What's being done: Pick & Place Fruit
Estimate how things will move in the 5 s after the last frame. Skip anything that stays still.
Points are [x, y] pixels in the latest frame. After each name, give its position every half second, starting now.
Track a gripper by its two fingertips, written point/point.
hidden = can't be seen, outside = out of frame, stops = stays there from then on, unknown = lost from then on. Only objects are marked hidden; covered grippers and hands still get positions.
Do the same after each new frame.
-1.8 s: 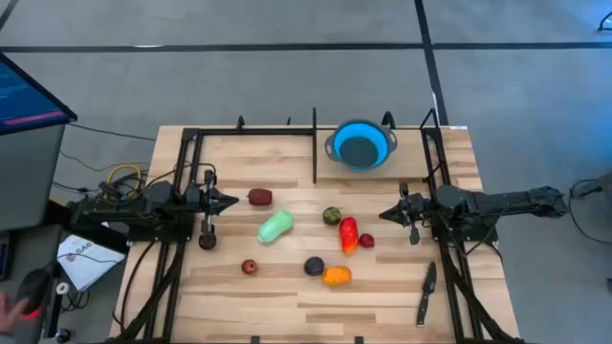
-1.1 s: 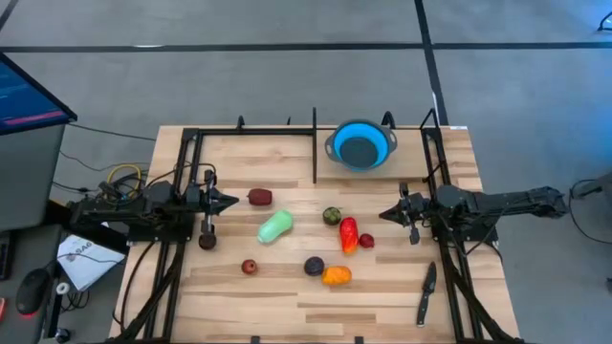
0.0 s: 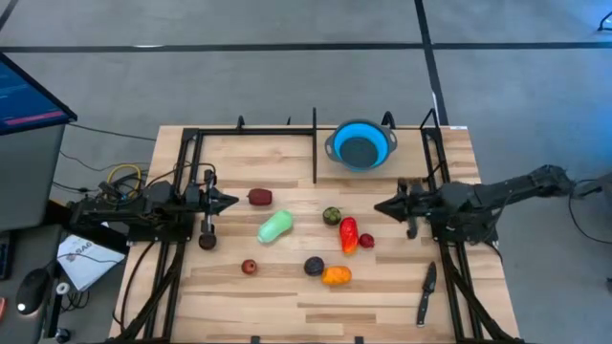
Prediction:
small red fruit: [366, 241] [366, 241] [366, 241] [367, 240] [366, 238] [364, 237] [362, 238] [356, 235] [350, 216] [345, 179] [346, 152]
robot's right gripper: [373, 209]/[373, 209] [380, 246]/[384, 237] [374, 251]/[383, 237] [361, 247]/[372, 234] [362, 243]/[369, 235] [360, 244]/[368, 236] [356, 245]/[363, 237] [353, 241]/[361, 231] [344, 227]/[353, 215] [338, 181]/[347, 169] [342, 154]/[349, 144]

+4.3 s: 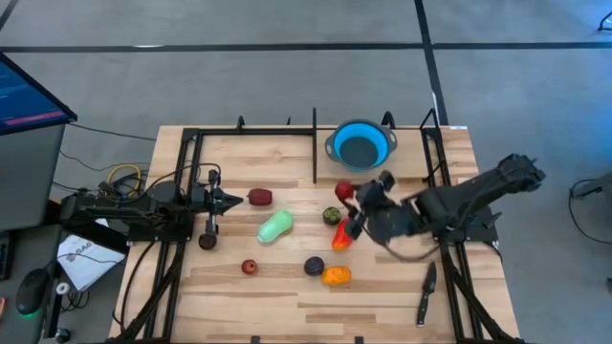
small red fruit: [344, 190] [346, 163] [347, 136] [347, 134] [349, 130] [352, 131] [356, 141] [358, 146] hidden [358, 147] [358, 147]
robot's right gripper: [339, 196]/[348, 184] [341, 162]/[349, 151] [343, 145]/[352, 136] [343, 144]/[351, 136] [341, 136]/[350, 129] [350, 139]/[359, 133] [350, 149]/[361, 143] [352, 139]/[363, 134] [336, 185]/[341, 175] [333, 220]/[341, 204] [333, 212]/[337, 205]

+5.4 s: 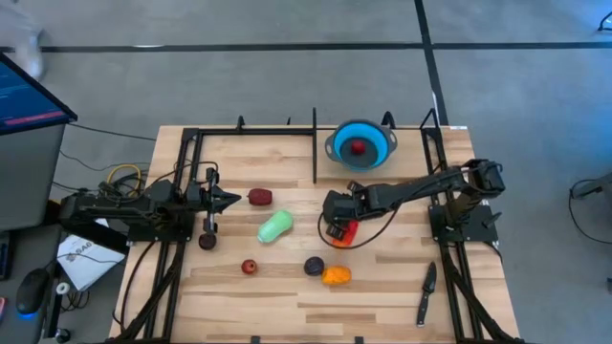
dark green round fruit: hidden hidden hidden [344, 201] [345, 202] [345, 202] [345, 202] [347, 197] [356, 175] [364, 153] hidden
robot's right gripper: [333, 214]/[336, 208] [334, 211]/[336, 207] [338, 210]/[338, 210] [351, 207]/[353, 203] [336, 209]/[344, 195] [341, 206]/[346, 198] [341, 198]/[345, 193] [343, 197]/[344, 196] [344, 171]/[345, 170] [367, 135]/[368, 134] [364, 143]/[366, 142]

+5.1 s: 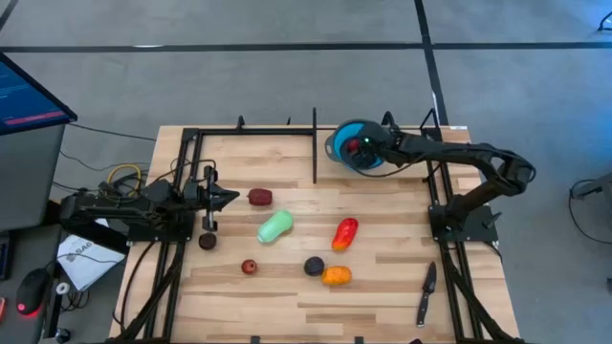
red-orange mango: [344, 234] [344, 234] [344, 234] [344, 234] hidden hidden [344, 156] [352, 143] [350, 147] [353, 153] [352, 152]
robot's right gripper: [364, 143]/[366, 142] [364, 138]/[374, 132] [345, 161]/[354, 149] [347, 244]/[346, 228] [350, 251]/[335, 230] [347, 238]/[339, 223] [336, 188]/[341, 171] [343, 148]/[353, 137] [341, 152]/[354, 141] [339, 141]/[355, 129] [325, 213]/[330, 191]

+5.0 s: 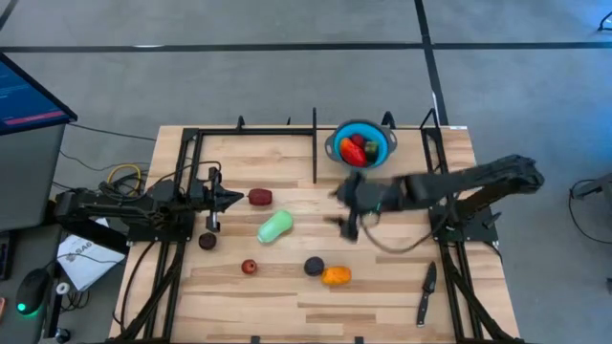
dark purple round fruit: [314, 267] [314, 267] [314, 267] hidden hidden hidden hidden [366, 133] stops
robot's left gripper: [244, 195]/[244, 195] [244, 195]/[244, 195] [244, 195]/[244, 195] [247, 197]/[247, 197] [246, 196]/[246, 196] [246, 195]/[246, 196] [246, 195]/[246, 195] [246, 196]/[246, 196] [248, 192]/[248, 192] [249, 190]/[252, 202] [256, 188]/[261, 208]
robot's right gripper: [323, 220]/[328, 198] [306, 273]/[308, 248] [309, 274]/[313, 252] [313, 270]/[316, 254] [331, 195]/[340, 179] [350, 138]/[363, 128] [354, 136]/[368, 126] [356, 130]/[373, 119] [320, 192]/[329, 173] [319, 238]/[329, 219] [320, 239]/[330, 220]

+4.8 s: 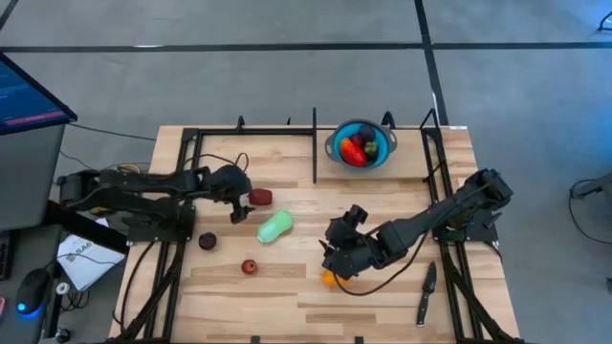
dark red oblong fruit: [260, 197] [265, 202] [270, 208] [276, 216] [278, 214] [279, 213] [287, 218] [300, 226] [312, 219] [314, 219] [310, 217]
robot's left gripper: [250, 188]/[254, 209] [258, 192]/[262, 211] [266, 197]/[268, 209] [277, 214]/[277, 223] [278, 213]/[278, 222] [279, 212]/[279, 222] [280, 205]/[279, 217] [278, 205]/[264, 229] [289, 202]/[278, 229] [295, 198]/[287, 224] [300, 201]/[292, 226]
robot's right gripper: [320, 239]/[330, 220] [320, 244]/[331, 225] [323, 255]/[334, 236] [296, 245]/[298, 222] [285, 232]/[282, 207] [280, 224]/[279, 204] [282, 224]/[285, 208] [298, 237]/[306, 222] [311, 231]/[317, 213] [313, 226]/[316, 209] [311, 226]/[314, 208]

